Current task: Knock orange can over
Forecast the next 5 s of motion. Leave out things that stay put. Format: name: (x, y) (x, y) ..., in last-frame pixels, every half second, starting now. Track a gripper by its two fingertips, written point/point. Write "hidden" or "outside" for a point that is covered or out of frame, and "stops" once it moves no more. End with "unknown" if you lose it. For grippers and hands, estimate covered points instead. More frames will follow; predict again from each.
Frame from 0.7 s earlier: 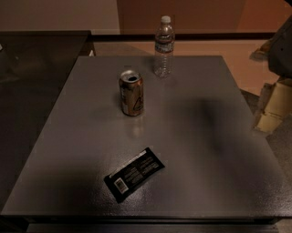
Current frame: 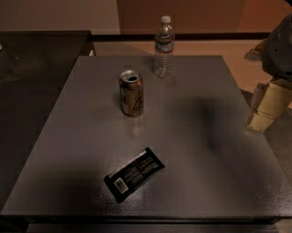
orange can: (132, 93) (132, 93) (132, 93) (132, 93) (132, 93) (132, 93) (132, 93) (132, 91) (139, 84) (146, 82) (153, 88)
robot gripper: (250, 132)/(246, 56) (221, 126)/(223, 56) (196, 121)/(202, 58) (172, 118)/(180, 61) (149, 114)/(159, 63) (135, 111)/(144, 68) (122, 108)/(130, 73) (120, 97)/(128, 77) (126, 91)/(133, 71) (135, 90)/(141, 71) (144, 100)/(147, 82)

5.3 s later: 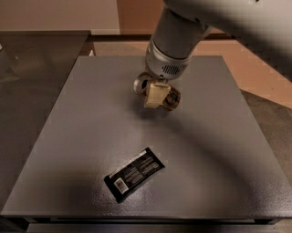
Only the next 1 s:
orange can: (157, 92) (155, 99) (152, 104)
robot gripper: (150, 106)/(151, 89) (149, 115)/(150, 98) (147, 120)/(148, 103)

